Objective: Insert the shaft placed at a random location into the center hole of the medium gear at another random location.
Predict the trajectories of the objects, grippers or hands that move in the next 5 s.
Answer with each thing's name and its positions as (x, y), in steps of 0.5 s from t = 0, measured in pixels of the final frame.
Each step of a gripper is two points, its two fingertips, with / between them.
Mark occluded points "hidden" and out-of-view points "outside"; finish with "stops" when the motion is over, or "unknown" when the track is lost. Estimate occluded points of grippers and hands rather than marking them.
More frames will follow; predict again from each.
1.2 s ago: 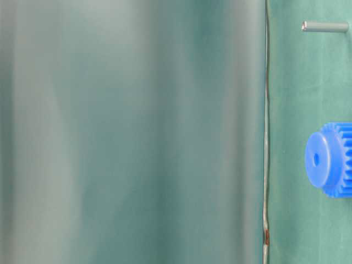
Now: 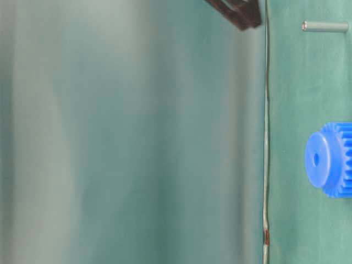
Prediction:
silver metal shaft: (325, 26) (325, 26) (324, 27) (323, 28) (275, 35) (264, 45) (266, 101) (266, 159) (280, 162) (295, 164) (285, 164)
black robot gripper: (257, 26)/(244, 29) (310, 37)/(292, 36) (307, 40)/(296, 39) (304, 43)/(299, 42) (256, 49)/(252, 47) (246, 60)/(242, 58) (247, 116)/(244, 113) (246, 174)/(243, 170) (260, 180)/(256, 176) (276, 186)/(272, 182) (266, 184)/(262, 180)

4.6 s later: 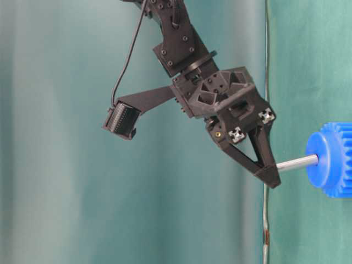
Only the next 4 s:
silver metal shaft: (295, 164) (282, 164) (279, 164) (290, 164) (285, 161) (289, 160) (304, 160) (319, 159) (327, 158)
black robot gripper: (276, 186)/(272, 183) (263, 183)/(259, 179) (260, 183)/(256, 179) (272, 184)/(268, 181) (266, 180)/(263, 176) (270, 179)/(266, 175) (286, 177)/(282, 174) (302, 176)/(298, 173) (311, 175)/(307, 172)

